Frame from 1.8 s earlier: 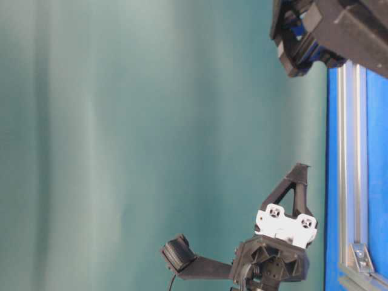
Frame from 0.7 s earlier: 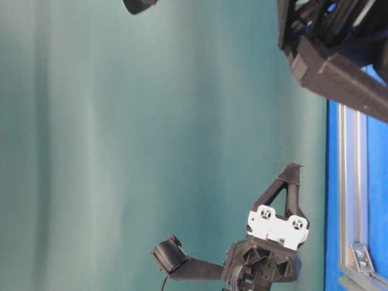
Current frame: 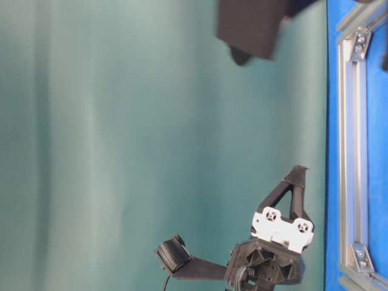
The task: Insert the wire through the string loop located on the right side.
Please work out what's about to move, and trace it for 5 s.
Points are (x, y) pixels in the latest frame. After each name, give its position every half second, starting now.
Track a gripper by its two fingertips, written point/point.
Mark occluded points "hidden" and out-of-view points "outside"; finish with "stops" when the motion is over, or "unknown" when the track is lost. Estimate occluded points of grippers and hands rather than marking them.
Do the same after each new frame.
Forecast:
left gripper: (304, 167)/(303, 167) (308, 169)/(306, 169) (311, 171)/(310, 171) (313, 173)/(311, 172) (312, 173)/(311, 173) stops

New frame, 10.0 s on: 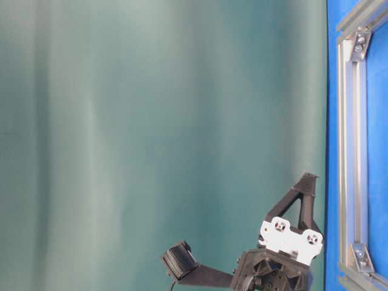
left gripper: (315, 175)/(313, 175) (318, 166)/(316, 166) outside outside (372, 2)/(370, 1) (376, 1)/(374, 1) outside outside outside outside outside

